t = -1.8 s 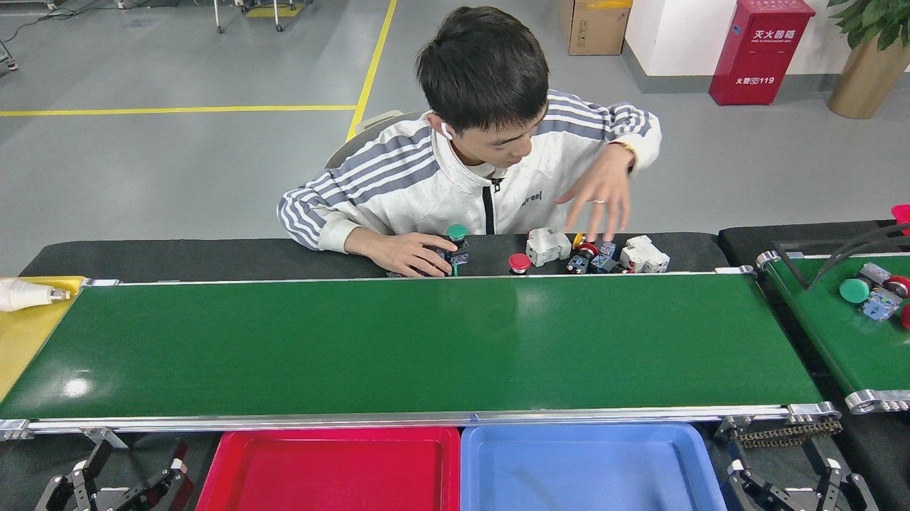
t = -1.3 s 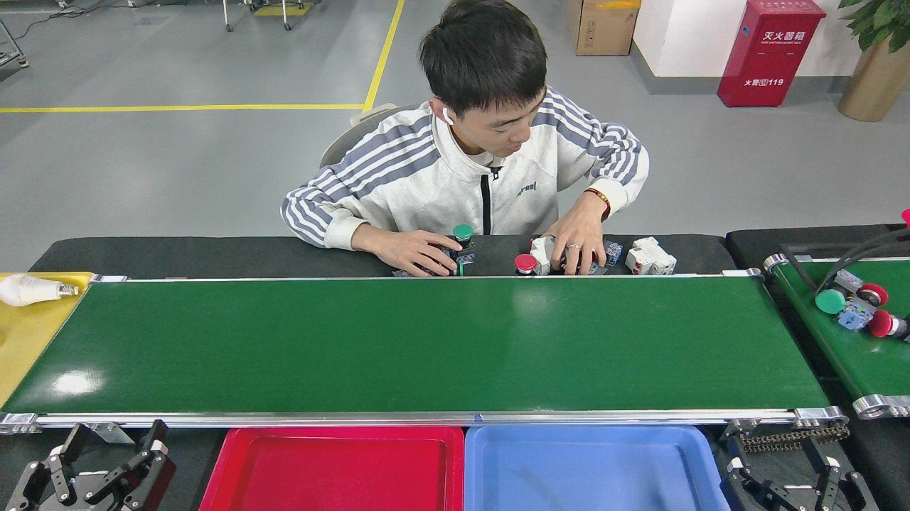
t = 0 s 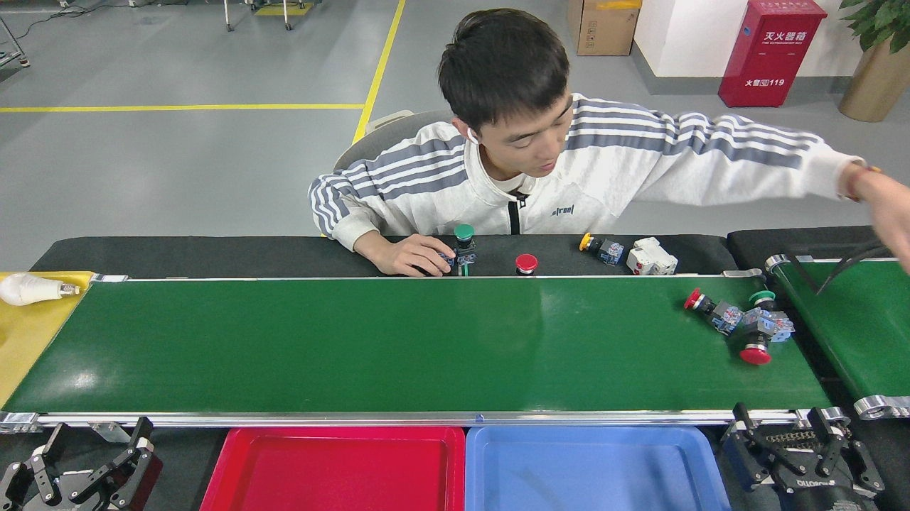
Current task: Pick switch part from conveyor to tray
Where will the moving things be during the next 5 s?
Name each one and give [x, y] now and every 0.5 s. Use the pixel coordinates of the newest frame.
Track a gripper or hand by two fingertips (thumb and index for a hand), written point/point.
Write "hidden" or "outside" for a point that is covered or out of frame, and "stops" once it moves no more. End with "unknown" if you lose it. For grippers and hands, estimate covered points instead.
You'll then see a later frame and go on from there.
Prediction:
red push-button switch: [756, 338] [728, 339] [696, 338] [648, 334] [492, 401] [303, 487] [245, 506] stops
red push-button switch: [714, 311] [686, 311] [657, 310] [626, 309] [602, 311] [573, 312] [540, 311] [514, 311] [490, 310] [462, 309] [431, 308]
green push-button switch: [772, 317] [744, 318] [715, 318] [684, 316] [658, 316] [627, 316] [594, 315] [568, 315] [544, 315] [474, 365] [391, 431]
white circuit breaker: hidden [899, 332] [873, 335] [820, 341] [777, 346] [740, 346] [701, 344] [672, 345] [646, 346] [615, 346] [580, 345]
yellow push-button switch: [600, 250] [603, 250] [604, 250] [604, 250] [608, 251] [607, 251] [605, 250] [608, 250] [593, 249] [557, 248] [539, 241]
red push-button switch: hidden [903, 297] [877, 302] [845, 312] [807, 338] [763, 352] [729, 347] [702, 347] [675, 347] [645, 347] [610, 346]
red push-button switch: hidden hidden [897, 301] [870, 298] [842, 306] [798, 332] [752, 349] [727, 349] [702, 350] [672, 350] [637, 349]
red push-button switch: [525, 267] [518, 266] [488, 264] [480, 263] [484, 263] [484, 263] [482, 263] [485, 263] [489, 263] [495, 260] [522, 249]
green push-button switch: [464, 248] [465, 248] [447, 253] [496, 226] hidden hidden [886, 327] [830, 344] [786, 353] [755, 354] [721, 353]
green push-button switch: [434, 263] [434, 263] [425, 264] [466, 234] hidden hidden hidden [901, 329] [884, 334] [824, 339] [750, 342]
green push-button switch: hidden [435, 270] [435, 270] [491, 240] hidden hidden hidden [907, 295] [896, 302] [869, 307] [825, 307]
green push-button switch: hidden hidden hidden hidden hidden hidden hidden hidden [428, 264] [471, 263] [548, 255]
hand on the left: [441, 257]/[455, 254] [407, 225]/[402, 220] [407, 225]/[410, 216] [406, 227]/[413, 218] [405, 231]/[406, 235] [399, 239]/[389, 257] [397, 250]/[389, 270] [406, 235]/[392, 247] [422, 245]/[424, 256] [456, 256]/[469, 267] [490, 254]/[500, 263]
hand on the right: [896, 251]/[909, 273] [545, 229]/[549, 258] [448, 246]/[434, 270] [483, 230]/[483, 251] [713, 222]/[722, 234] outside [731, 185]/[761, 200] [641, 221]/[673, 236] [573, 244]/[600, 256] [539, 250]/[561, 263] [524, 248]/[549, 264]
robot's left gripper: [74, 429]/[149, 425] [80, 428]/[153, 424] [81, 426]/[154, 423] [89, 425]/[162, 423] [90, 425]/[163, 423] [99, 424]/[171, 423] [102, 424]/[173, 423] [109, 423]/[180, 423] [130, 417]/[198, 420] [130, 415]/[198, 418] [148, 392]/[215, 396]
robot's right gripper: [813, 412]/[742, 408] [769, 374]/[706, 367] [741, 353]/[682, 345] [677, 337]/[674, 337] [480, 378]/[438, 417] [491, 400]/[439, 435] [701, 406]/[635, 397] [590, 336]/[533, 337] [569, 316]/[521, 318] [516, 313]/[515, 314] [412, 422]/[368, 479]

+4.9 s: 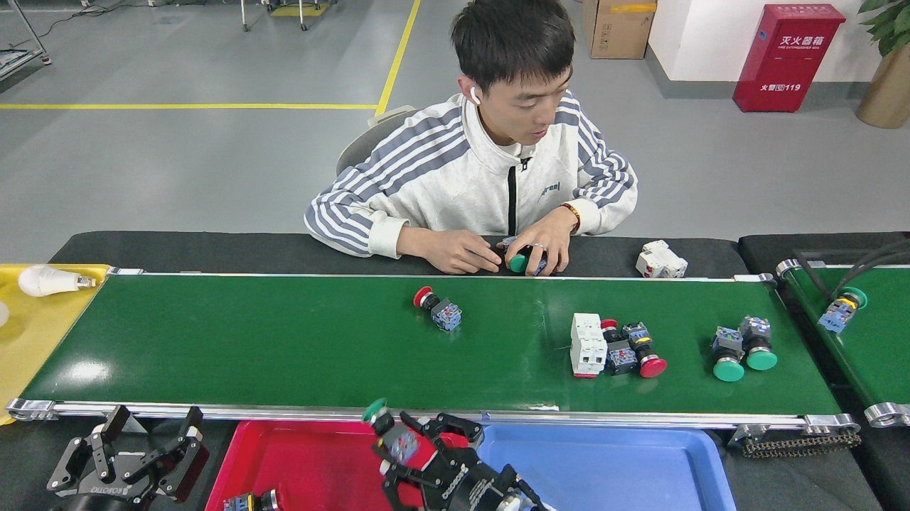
red push-button switch: [438, 308] [401, 309] [376, 308] [347, 308] [326, 316] [317, 348] [364, 504] [363, 505] [366, 504] stops
white circuit breaker: [587, 345] [548, 343] [519, 342] [486, 341] [450, 339] [415, 336] [384, 337] [349, 339] [318, 338] [290, 337] [281, 338]
white circuit breaker: [661, 260] [652, 257] [653, 258] [654, 258] [654, 258] [654, 258] hidden [902, 329] [876, 332] [826, 338] [793, 347]
yellow push-button switch: [520, 248] [623, 205] [840, 184] hidden hidden hidden hidden hidden hidden hidden hidden
red push-button switch: [617, 346] [577, 344] [549, 343] [518, 341] [485, 354] [456, 368] hidden hidden hidden hidden hidden
red push-button switch: [644, 349] [605, 347] [577, 346] [544, 345] [511, 354] [470, 376] [389, 458] stops
red push-button switch: [500, 255] [623, 221] [828, 197] [895, 272] [878, 296] [855, 302] [835, 325] [764, 347] [736, 349] [706, 348] [690, 343]
green push-button switch: [728, 353] [688, 350] [660, 349] [628, 348] [599, 348] [571, 349] [540, 351] [507, 352] [476, 351] [447, 350] [421, 348]
green push-button switch: [758, 343] [716, 338] [688, 336] [656, 335] [628, 336] [601, 337] [570, 338] [537, 338] [507, 338] [478, 337] [453, 336]
green push-button switch: [842, 309] [749, 296] [700, 292] [667, 290] [641, 290] [617, 290] [589, 291] [559, 291] [531, 291] [504, 291] [482, 291]
green push-button switch: [528, 263] [644, 220] [835, 191] [898, 290] [878, 320] [847, 330] [800, 375] [758, 384] [726, 384] [695, 380] [671, 363]
hand on the left: [491, 253]/[500, 263] [485, 260]/[498, 267] [487, 262]/[501, 268] [485, 261]/[500, 266] [546, 254]/[564, 244] [636, 242]/[658, 217] [802, 211]/[829, 190] [829, 183]/[848, 166] [657, 139]/[676, 125] [651, 138]/[666, 124] [684, 194]/[702, 189]
hand on the right: [506, 257]/[529, 274] [607, 206]/[640, 218] [806, 198]/[845, 179] [850, 225]/[887, 225] outside outside outside outside [896, 230]/[909, 246] [891, 202]/[906, 212] outside
robot's left gripper: [131, 408]/[200, 411] [325, 335]/[385, 351] [356, 317]/[410, 324] [331, 301]/[382, 301] [325, 302]/[336, 301] [316, 346]/[330, 352] [288, 438]/[337, 481] [179, 426]/[244, 433] [273, 372]/[332, 381] [279, 337]/[315, 338] [282, 335]/[282, 335]
robot's right gripper: [420, 412]/[374, 464] [612, 398]/[552, 411] [632, 364]/[572, 367] [564, 350]/[510, 362] [491, 339]/[486, 341] [476, 391]/[443, 413] [477, 410]/[424, 452] [715, 430]/[646, 422] [738, 420]/[669, 408] [744, 396]/[677, 385] [729, 360]/[665, 350]

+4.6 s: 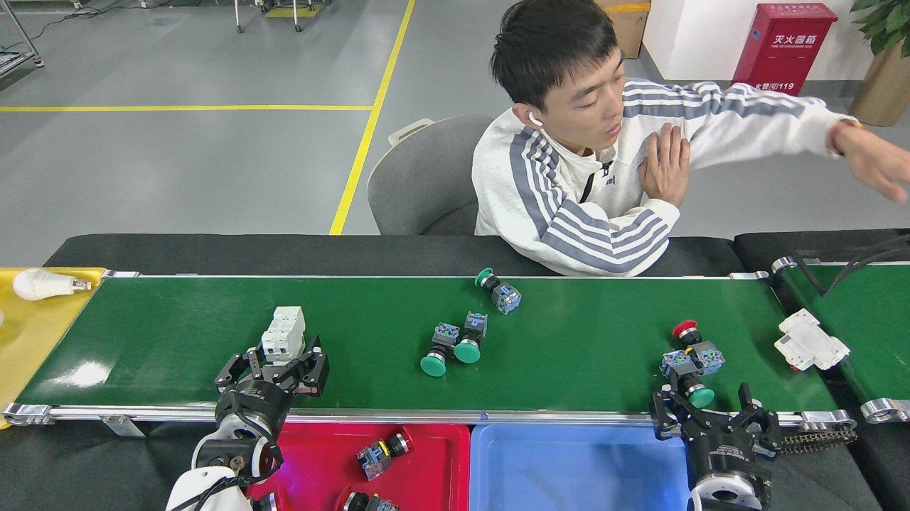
white circuit breaker: [283, 336] [281, 339] [276, 338] [268, 332] [300, 333] [470, 408] [522, 464] [526, 472] [526, 471] [525, 470] [517, 469]
white circuit breaker: [810, 341] [787, 350] [757, 351] [729, 351] [697, 350] [660, 348] [627, 348] [599, 348] [568, 346] [522, 335] [567, 392]
yellow push-button switch: hidden [900, 349] [856, 354] [792, 357] [742, 355] [704, 353] [672, 352] [644, 353] [613, 352] [578, 328] [540, 324]
red push-button switch: [698, 348] [687, 341] [651, 330] [495, 373] [339, 434] [300, 452] [301, 452] [304, 450] [302, 450] [301, 449] [292, 453]
green push-button switch: [439, 349] [415, 348] [386, 347] [358, 346] [330, 345] [292, 347] [258, 347] [233, 344] [205, 342] [175, 341] [160, 341]
green push-button switch: [471, 336] [447, 336] [418, 336] [391, 334] [361, 334] [325, 335] [294, 335] [268, 333] [241, 331] [209, 329] [188, 333]
green push-button switch: [498, 291] [476, 291] [451, 290] [425, 289] [397, 289] [363, 290] [335, 288] [312, 287] [286, 287] [257, 285] [218, 291]
green push-button switch: [687, 379] [666, 357] [629, 342] [485, 401] hidden hidden hidden hidden hidden hidden hidden
hand on the left: [651, 138]/[665, 124] [696, 214]/[714, 212] outside [448, 230]/[462, 236] [430, 228]/[443, 235] [405, 222]/[415, 232] [392, 214]/[399, 227] [389, 213]/[391, 230] [388, 213]/[387, 233] [373, 226]/[360, 235] [357, 230]/[344, 238]
hand on the right: [889, 192]/[906, 199] outside [488, 231]/[498, 238] [465, 227]/[475, 236] [429, 217]/[442, 228] [394, 207]/[413, 214] [375, 196]/[396, 204] [371, 190]/[394, 199] [372, 189]/[394, 199] [370, 193]/[394, 200] [356, 195]/[381, 202]
robot's left gripper: [293, 339]/[296, 339] [285, 338]/[286, 338] [291, 336]/[293, 337] [270, 331]/[272, 331] [289, 327]/[291, 328] [503, 423]/[514, 434] [495, 413]/[553, 457] [115, 429]/[177, 432] [116, 368]/[174, 378] [149, 351]/[202, 360] [139, 343]/[194, 347]
robot's right gripper: [743, 386]/[676, 375] [713, 350]/[651, 342] [646, 335]/[635, 334] [496, 364]/[486, 372] [417, 404]/[383, 467] [865, 435]/[795, 419] [806, 401]/[738, 397] [673, 366]/[613, 371] [591, 364]/[535, 376] [516, 330]/[514, 330] [471, 378]/[470, 379]

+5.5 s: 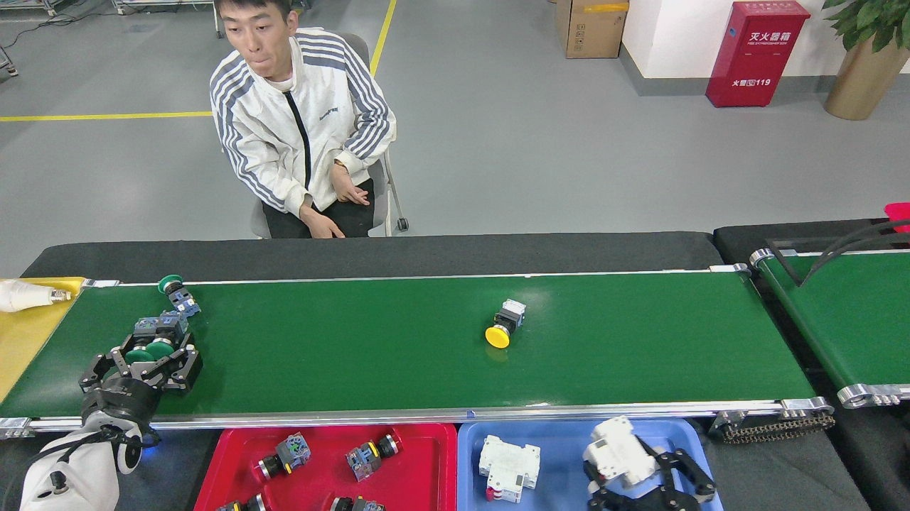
white circuit breaker: [619, 453] [654, 466] stops
yellow push-button switch: [505, 324] [483, 325] [453, 326] [427, 326] [395, 328] [359, 328] [329, 329] [305, 330] [324, 402] [358, 448] [388, 470]
red push-button switch: [374, 454] [379, 454] [381, 454] [399, 454] stops
green push-button switch: [146, 342] [214, 338] [327, 478] [306, 484] stops
green push-button switch: [169, 336] [234, 335] [350, 468] [350, 462] stops
green push-button switch: [179, 297] [161, 294] [134, 294] [110, 295] [80, 295] [26, 310] [18, 313] [8, 327] [156, 277] [214, 258] [208, 264]
hand on the left: [341, 233]/[330, 241] [351, 231]/[338, 239] [353, 231]/[340, 238] [350, 215]/[345, 234] outside [230, 202]/[240, 214] [89, 277]/[85, 301] [39, 302]/[15, 326] [162, 263]/[149, 277] [210, 249]/[203, 263] [205, 253]/[196, 270]
hand on the right: [343, 197]/[368, 203] [351, 196]/[377, 202] [353, 196]/[378, 200] [346, 196]/[371, 201] [327, 227]/[353, 227] outside outside outside [289, 236]/[307, 237] [297, 235]/[313, 238] [307, 234]/[321, 238]
robot's left gripper: [151, 336]/[189, 335] [225, 333]/[235, 335] [314, 455]/[355, 510] [167, 439]/[227, 458] [139, 428]/[203, 442] [282, 352]/[336, 370] [287, 336]/[339, 349] [302, 338]/[318, 340] [318, 361]/[330, 365] [278, 452]/[328, 484] [111, 449]/[178, 453]
robot's right gripper: [644, 440]/[589, 470] [715, 428]/[649, 429] [733, 430]/[665, 426] [711, 418]/[646, 419] [705, 417]/[640, 421] [704, 419]/[640, 423] [704, 427]/[640, 431] [709, 434]/[644, 438] [711, 441]/[646, 445] [731, 440]/[665, 441] [740, 426]/[673, 426]

